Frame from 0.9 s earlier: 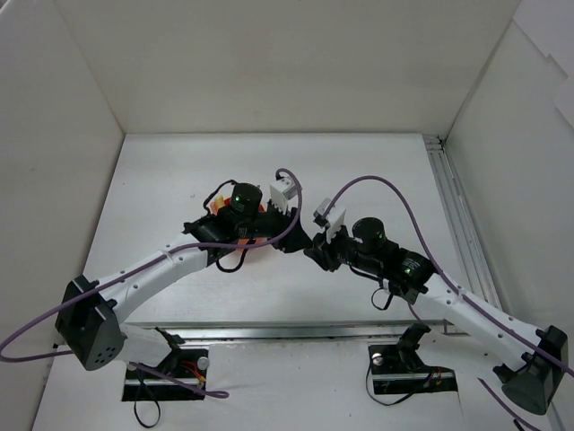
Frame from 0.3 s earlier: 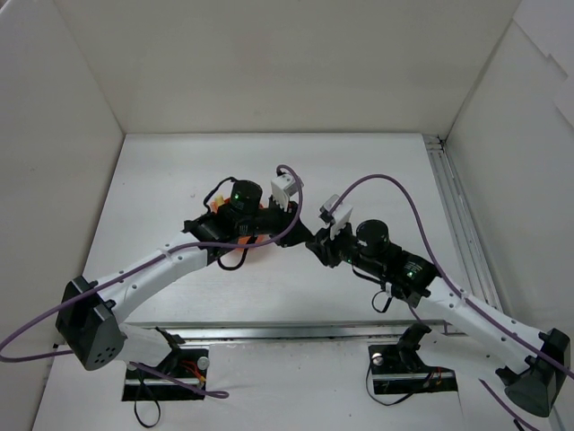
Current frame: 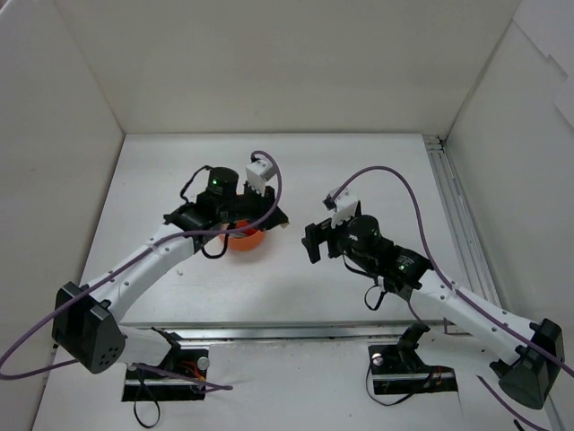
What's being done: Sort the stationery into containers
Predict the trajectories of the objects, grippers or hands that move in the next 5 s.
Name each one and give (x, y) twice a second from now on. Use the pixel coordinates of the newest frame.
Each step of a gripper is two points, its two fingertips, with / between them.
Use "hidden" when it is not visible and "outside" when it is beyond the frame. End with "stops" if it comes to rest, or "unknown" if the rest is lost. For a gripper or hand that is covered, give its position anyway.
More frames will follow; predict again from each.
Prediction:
small cream eraser: (284, 224) hidden (241, 188) (245, 191) (244, 194) (242, 196) (236, 193) (240, 197) hidden hidden hidden
robot's left gripper: (286, 217)/(287, 218) (240, 170)/(241, 171) (247, 181)/(247, 183) (251, 190)/(252, 191) (249, 190)/(250, 191) (247, 193)/(248, 194) (242, 188)/(242, 189) (246, 194)/(247, 195) (245, 191)/(248, 196) (236, 167)/(249, 186) (168, 220)/(202, 217)
robot's right gripper: (303, 239)/(331, 224) (331, 228)/(363, 223) (339, 229)/(370, 227) (340, 229)/(371, 228) (342, 229)/(373, 228) (341, 229)/(372, 228) (340, 230)/(371, 228) (340, 230)/(371, 228) (341, 230)/(371, 228) (344, 226)/(375, 224) (365, 229)/(397, 235)

